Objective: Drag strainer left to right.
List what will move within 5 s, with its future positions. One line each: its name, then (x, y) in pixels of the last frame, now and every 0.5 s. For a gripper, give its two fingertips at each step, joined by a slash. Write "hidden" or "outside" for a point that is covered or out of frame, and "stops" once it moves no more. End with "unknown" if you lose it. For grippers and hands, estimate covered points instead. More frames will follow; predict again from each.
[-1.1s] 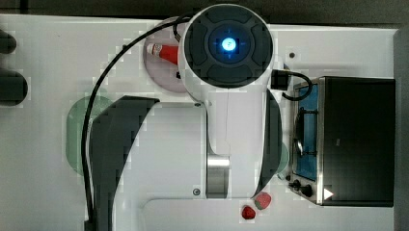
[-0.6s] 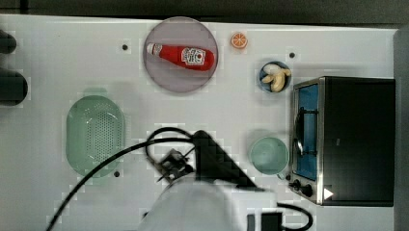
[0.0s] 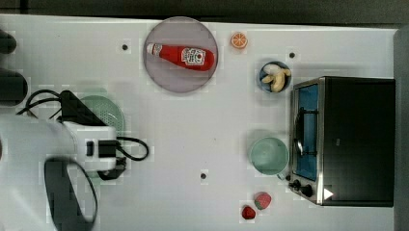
green oval strainer: (95, 137) (95, 137) (95, 137) (96, 137) (101, 136) (115, 138) (142, 140) (170, 137) (194, 137) (217, 137) (224, 137)
gripper: (117, 161)/(88, 133) (93, 178)/(83, 149) (87, 162)/(83, 135) (106, 158)/(105, 131) (122, 147)/(122, 121) (136, 154)/(138, 128) (161, 153)/(163, 128) (189, 149)/(191, 123) (213, 152)/(215, 127) (234, 150)/(237, 125) (233, 153)/(228, 127)

